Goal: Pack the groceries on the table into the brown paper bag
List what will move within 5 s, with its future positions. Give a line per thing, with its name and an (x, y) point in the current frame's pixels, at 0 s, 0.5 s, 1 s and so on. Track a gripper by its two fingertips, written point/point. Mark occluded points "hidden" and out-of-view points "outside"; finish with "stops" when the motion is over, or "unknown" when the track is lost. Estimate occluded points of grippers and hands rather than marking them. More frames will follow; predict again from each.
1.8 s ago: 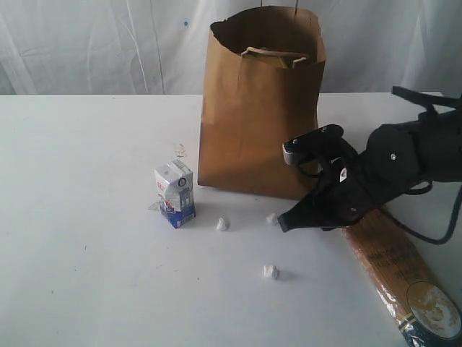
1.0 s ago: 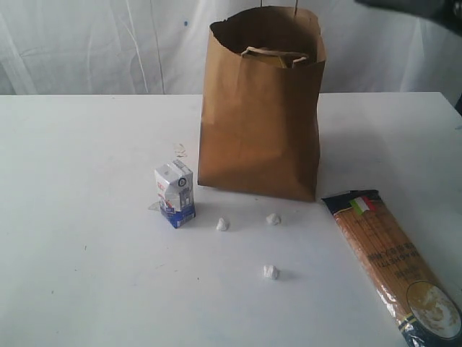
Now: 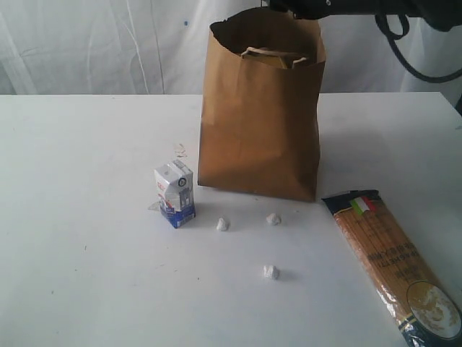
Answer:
robot's right gripper: outside outside (359, 190)/(359, 190) (268, 275)/(269, 275) (252, 266)/(268, 250) (258, 281)/(273, 263) (266, 280)/(266, 280) (276, 264)/(278, 261) (260, 286)/(279, 265) (263, 280)/(276, 266) (256, 260)/(256, 260)

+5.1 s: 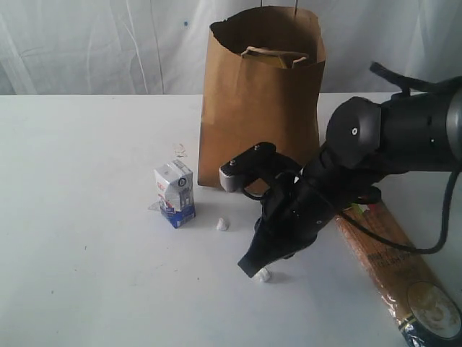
robot's right gripper: (256, 256)/(256, 255) (252, 283)/(269, 264) (250, 275)/(258, 267) (270, 218)/(280, 210) outside (259, 14)/(280, 16) outside (445, 17)/(446, 17) (341, 193)/(341, 193) (286, 237)/(303, 228) (270, 219)/(286, 210)

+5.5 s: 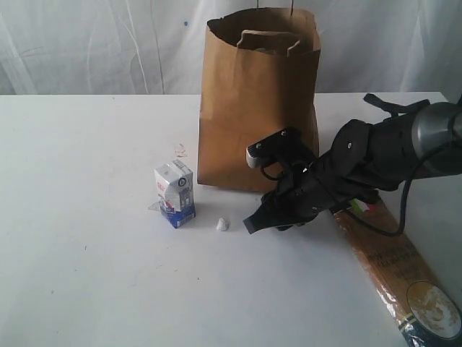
small white lump: hidden (273, 219) hidden hidden hidden hidden hidden hidden (331, 70) hidden hidden
robot's right gripper: (262, 220)/(278, 212) (289, 239)/(308, 234) (266, 197)/(287, 188) (259, 209)/(292, 200) (255, 208)/(286, 200) (253, 206)/(281, 202) (258, 217)/(268, 216) (276, 234)/(283, 233) outside/(326, 0) (265, 2)/(279, 3) outside

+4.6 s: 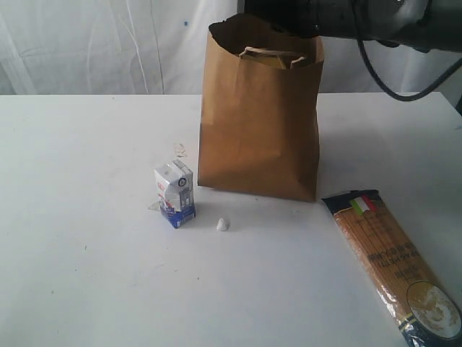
robot's right gripper: (263, 7)/(280, 8) outside (345, 39)/(345, 39) (189, 232)/(189, 232) (195, 244)/(195, 244) (186, 223)/(207, 214) (217, 219)/(240, 213) (210, 218)/(236, 211) (210, 220)/(234, 213) (208, 229)/(218, 226) (164, 241)/(172, 236)

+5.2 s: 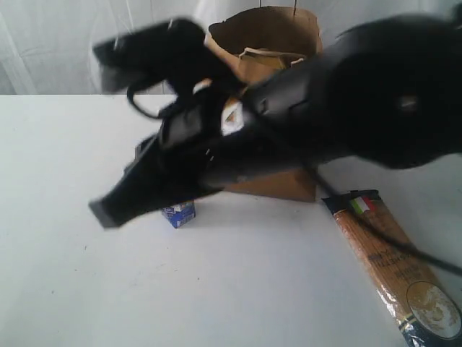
robot's right gripper: (135, 171)/(144, 165) outside (292, 11)/(309, 9) outside outside outside outside outside outside stops

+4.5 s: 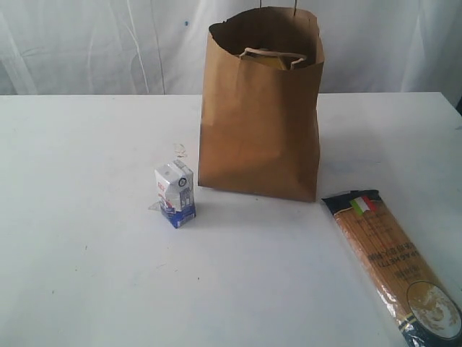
white and blue milk carton: (175, 194) (175, 194) (175, 194) (175, 194) (175, 194) (175, 194) (175, 194) (174, 191) (173, 185) (169, 115) hidden
robot's left gripper: outside outside outside outside (68, 137)/(70, 138) (124, 169)/(141, 191) (128, 162)/(171, 193) (162, 164)/(197, 195) (172, 163)/(194, 180) (165, 87)/(191, 108) outside

